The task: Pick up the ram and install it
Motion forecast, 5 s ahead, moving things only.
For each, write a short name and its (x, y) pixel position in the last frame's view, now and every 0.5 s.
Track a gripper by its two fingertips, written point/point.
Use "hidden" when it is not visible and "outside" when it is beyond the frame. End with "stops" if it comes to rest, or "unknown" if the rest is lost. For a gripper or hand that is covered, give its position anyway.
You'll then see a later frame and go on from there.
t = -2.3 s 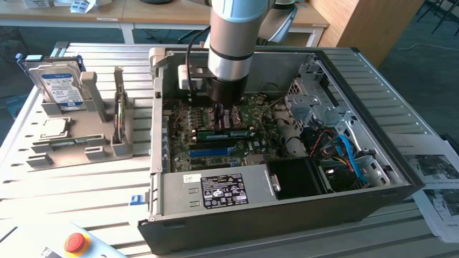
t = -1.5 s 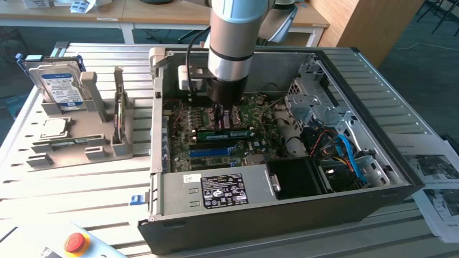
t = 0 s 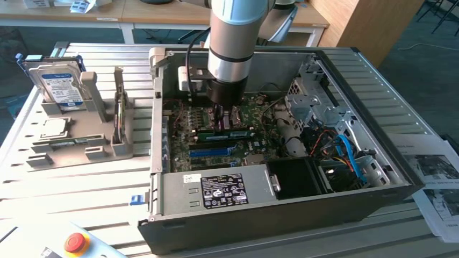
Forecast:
gripper: (218, 134)/(218, 134) (218, 134)/(218, 134) (218, 133)/(218, 133) (218, 131)/(218, 131) (219, 127)/(219, 127) (219, 123)/(219, 123) (220, 115)/(220, 115) (221, 107)/(221, 107) stops

